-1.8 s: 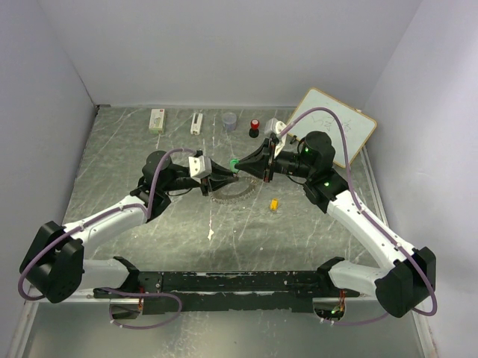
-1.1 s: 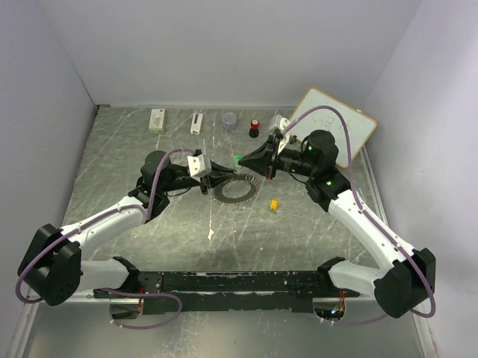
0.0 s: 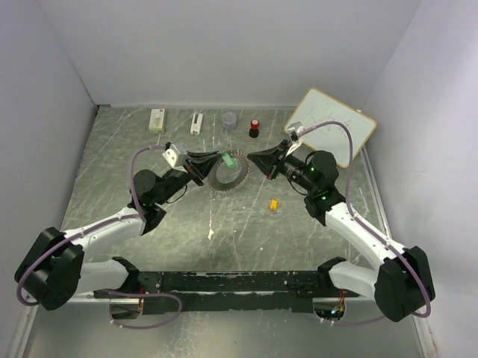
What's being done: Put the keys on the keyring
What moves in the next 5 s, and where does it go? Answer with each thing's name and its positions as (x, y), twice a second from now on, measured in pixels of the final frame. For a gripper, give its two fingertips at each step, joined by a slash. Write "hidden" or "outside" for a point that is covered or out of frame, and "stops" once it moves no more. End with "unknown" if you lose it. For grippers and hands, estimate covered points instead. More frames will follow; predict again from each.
large metal keyring disc: (228, 172) (228, 173) (227, 174) (228, 173) (228, 173) (230, 176) (231, 180) (229, 179) (230, 175) (239, 178) (237, 176)
key with green tag: (228, 160) (228, 161) (229, 161) (228, 160) (228, 159) (231, 159) (234, 159) (236, 158) stops
robot's left gripper: (220, 154)/(220, 154) (221, 155)/(221, 155) (223, 157)/(223, 157) (223, 155)/(223, 155) (223, 155)/(223, 155) (220, 153)/(220, 153) (217, 155)/(222, 159) (205, 153)/(219, 164) (218, 148)/(229, 163) (225, 150)/(234, 166) (234, 154)/(238, 163)
robot's right gripper: (248, 154)/(249, 154) (240, 165)/(246, 157) (232, 169)/(237, 160) (228, 166)/(231, 159) (226, 162)/(226, 162) (227, 163)/(228, 162) (233, 163)/(233, 162) (235, 159)/(236, 159) stops

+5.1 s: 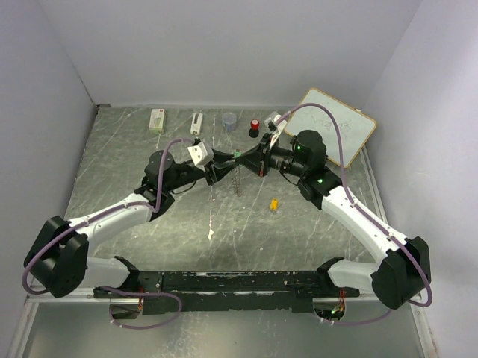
large metal keyring disc: (237, 176) (235, 179) (229, 178) (225, 176) (227, 172) (243, 164) (239, 166) (240, 158) (242, 158) (239, 166) (243, 160)
key with green tag: (238, 154) (238, 155) (239, 157) (235, 159) (232, 158) (244, 139) stops
robot's left gripper: (235, 156)/(238, 162) (236, 159)/(236, 159) (228, 155)/(228, 155) (224, 155)/(224, 155) (223, 150)/(223, 150) (209, 139)/(222, 152) (215, 139)/(227, 153) (229, 135)/(239, 151) (236, 142)/(242, 154) (237, 144)/(241, 151) (232, 145)/(234, 149)
robot's right gripper: (235, 159)/(236, 158) (237, 159)/(237, 158) (240, 160)/(240, 159) (235, 163)/(235, 162) (231, 161)/(232, 160) (243, 141)/(244, 141) (245, 142)/(246, 141) (243, 143)/(244, 143) stops

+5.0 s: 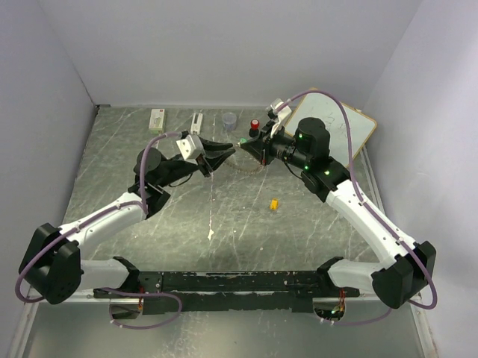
large metal keyring disc: (243, 160) (243, 157) (241, 166) (239, 164) (244, 161) (240, 162) (240, 163) (237, 165) (234, 167) (239, 165) (245, 161)
robot's right gripper: (242, 145)/(242, 144) (241, 145)/(242, 144) (241, 145)/(242, 144) (240, 146)/(241, 145) (240, 146)/(241, 145) (246, 147)/(247, 147) (245, 151)/(246, 150) (242, 155)/(243, 154) (247, 146)/(248, 146) (248, 143)/(249, 143) (249, 143)/(250, 142)

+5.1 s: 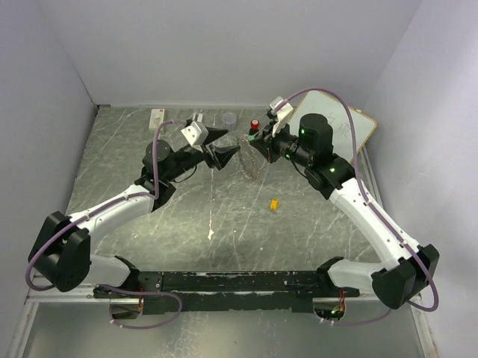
large metal keyring disc: (247, 158) (248, 152) (248, 148) (244, 156) (239, 156) (242, 160) (238, 157) (238, 157) (239, 157) (239, 153) (225, 176)
key with green tag: (250, 138) (249, 132) (247, 127) (245, 135) (244, 137) (245, 140) (244, 142) (243, 141) (239, 133) (239, 132) (230, 160)
robot's left gripper: (227, 131)/(239, 146) (214, 137)/(228, 151) (211, 147)/(224, 160) (209, 148)/(223, 161) (212, 153)/(225, 165) (212, 154)/(226, 166) (207, 149)/(219, 159) (215, 156)/(224, 168) (220, 163)/(231, 180) (218, 161)/(230, 177) (190, 152)/(207, 164)
robot's right gripper: (250, 141)/(251, 141) (255, 134)/(256, 133) (248, 132)/(249, 131) (245, 137)/(246, 137) (246, 142)/(247, 141) (245, 144)/(246, 143) (248, 150)/(249, 149) (244, 144)/(245, 143) (239, 135)/(240, 134) (240, 132)/(241, 131) (226, 166)/(227, 165)

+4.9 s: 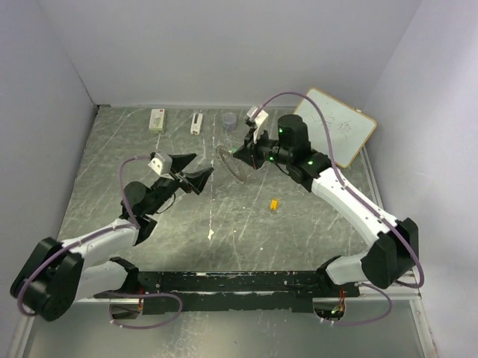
large metal keyring disc: (231, 165) (212, 205) (244, 179) (244, 179) (244, 179) (244, 179) (245, 179) (246, 180) (247, 180) (251, 183) (247, 179)
key with green tag: (235, 151) (219, 183) (255, 180) hidden hidden hidden hidden hidden hidden hidden hidden
robot's left gripper: (196, 154)/(212, 167) (187, 154)/(205, 166) (189, 156)/(207, 167) (190, 158)/(206, 167) (184, 157)/(201, 165) stops
robot's right gripper: (233, 154)/(234, 153) (220, 183)/(220, 182) (242, 169)/(258, 159) (232, 180)/(244, 171) (225, 185)/(238, 177) (223, 182)/(229, 178) (229, 183)/(230, 183) (230, 182)/(241, 177) (224, 189)/(235, 182) (232, 182)/(233, 182) (235, 159)/(236, 159)

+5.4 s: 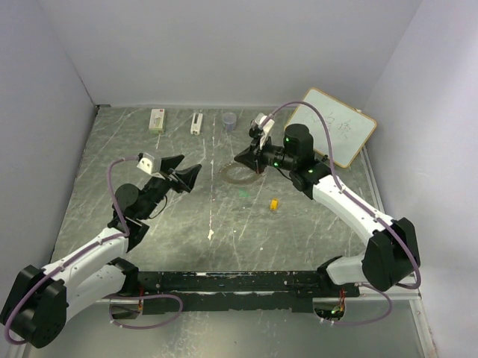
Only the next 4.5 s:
large metal keyring disc: (240, 172) (221, 178) (233, 178) (236, 179) (233, 180) (233, 174) (234, 167) (227, 169) stops
key with green tag: (243, 193) (200, 201) (243, 203) (253, 196) (244, 203) (242, 198) (245, 188) (214, 194) hidden (220, 198)
robot's left gripper: (183, 155)/(199, 164) (193, 157)/(207, 168) (203, 159)/(214, 171) (206, 159)/(216, 172) (213, 162)/(221, 176) (214, 159)/(226, 178) (213, 152)/(231, 169) (222, 151)/(238, 167) (231, 160)/(232, 162) (228, 163)/(229, 165)
robot's right gripper: (234, 158)/(235, 157) (229, 159)/(230, 158) (228, 160)/(228, 158) (227, 159)/(228, 158) (227, 158)/(228, 157) (230, 152)/(230, 151) (230, 148)/(231, 147) (227, 153)/(228, 152) (228, 152)/(229, 152) (239, 146)/(248, 138)

